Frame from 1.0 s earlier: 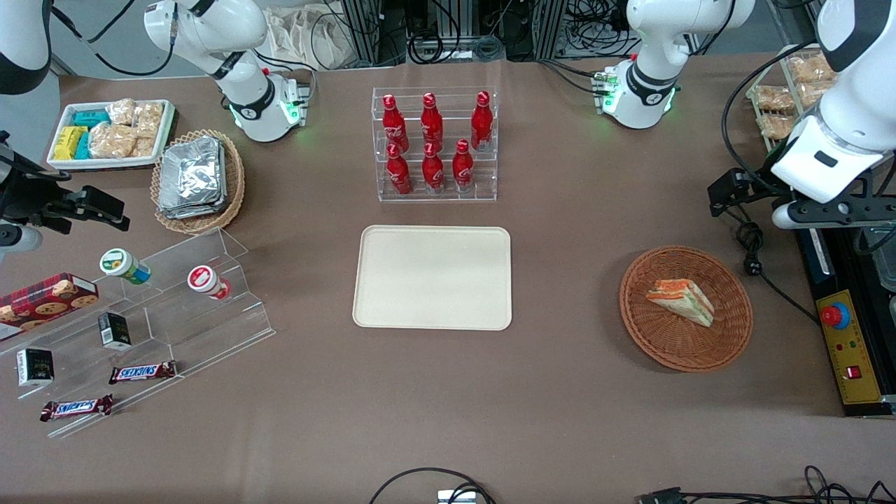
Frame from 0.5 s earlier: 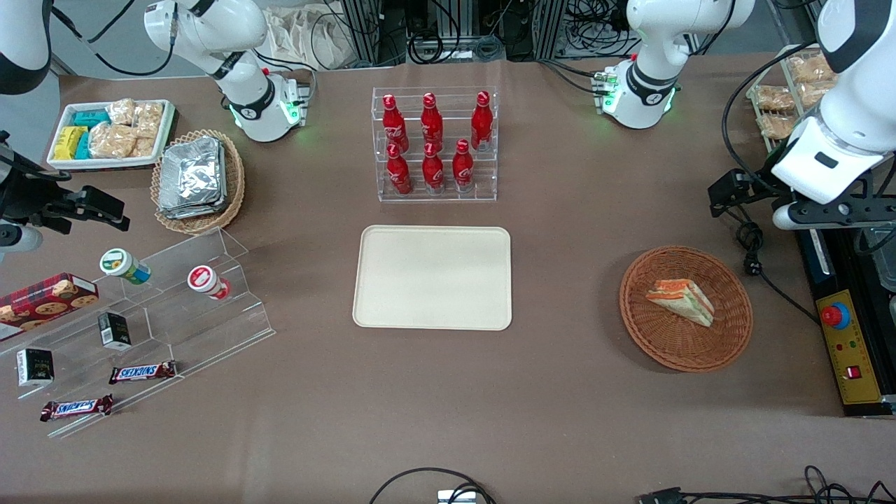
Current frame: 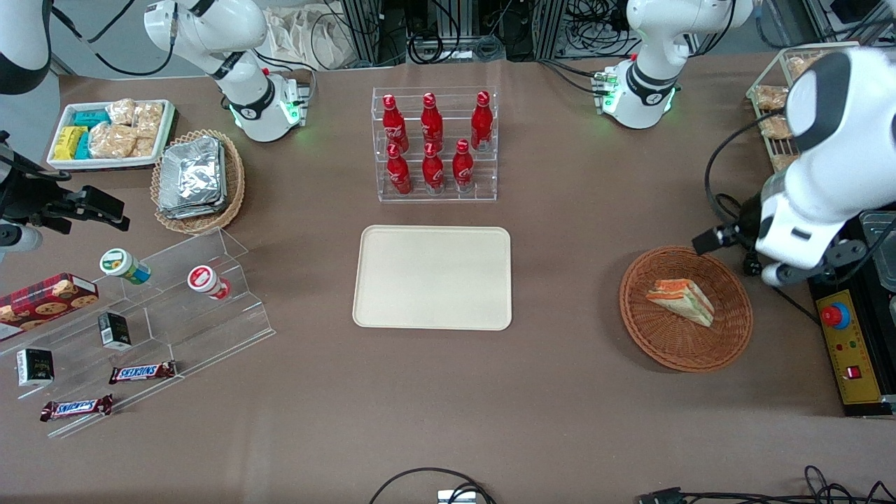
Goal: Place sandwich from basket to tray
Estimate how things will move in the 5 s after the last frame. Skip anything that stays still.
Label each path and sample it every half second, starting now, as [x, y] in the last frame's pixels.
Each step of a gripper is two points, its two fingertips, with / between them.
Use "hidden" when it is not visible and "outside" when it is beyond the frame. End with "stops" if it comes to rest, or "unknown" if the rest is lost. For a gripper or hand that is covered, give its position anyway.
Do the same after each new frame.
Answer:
triangular sandwich: [682, 300] [682, 300] [682, 300] [682, 300] [682, 300] [682, 300] [682, 300] [682, 300] [685, 303] [708, 287] [637, 263]
gripper: [699, 250]/[745, 233] [677, 311]/[706, 281] [677, 328]/[696, 295] [692, 324]/[710, 288] [745, 275]/[768, 236] [716, 301]/[732, 263] [689, 315]/[704, 280] [677, 313]/[691, 281] [681, 306]/[687, 292] [714, 290]/[719, 282] [648, 247]/[657, 243]

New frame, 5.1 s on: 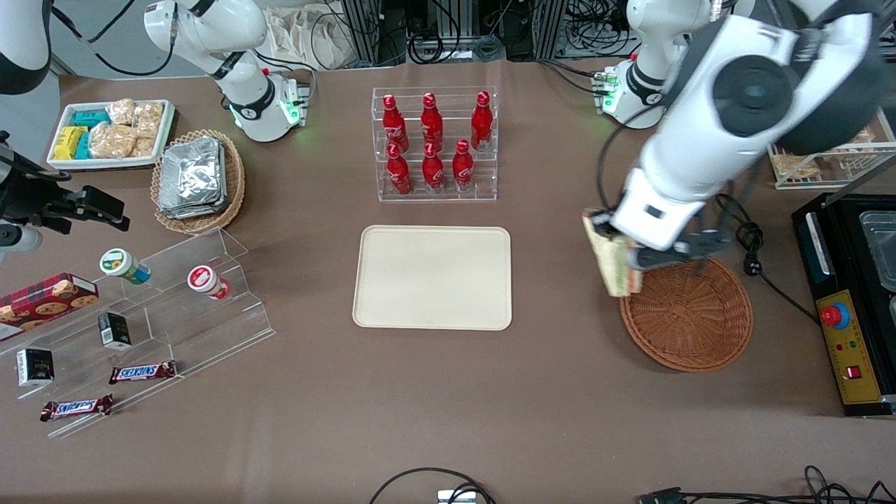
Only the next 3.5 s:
triangular sandwich: [613, 256] hidden hidden hidden [482, 291] stops
gripper: [615, 237]/[624, 235] [517, 253]/[526, 253] [487, 277]/[495, 277] [479, 279]/[486, 279] [467, 284]/[496, 284] [496, 291]/[541, 284] [623, 277]/[675, 268] [717, 254]/[773, 249]

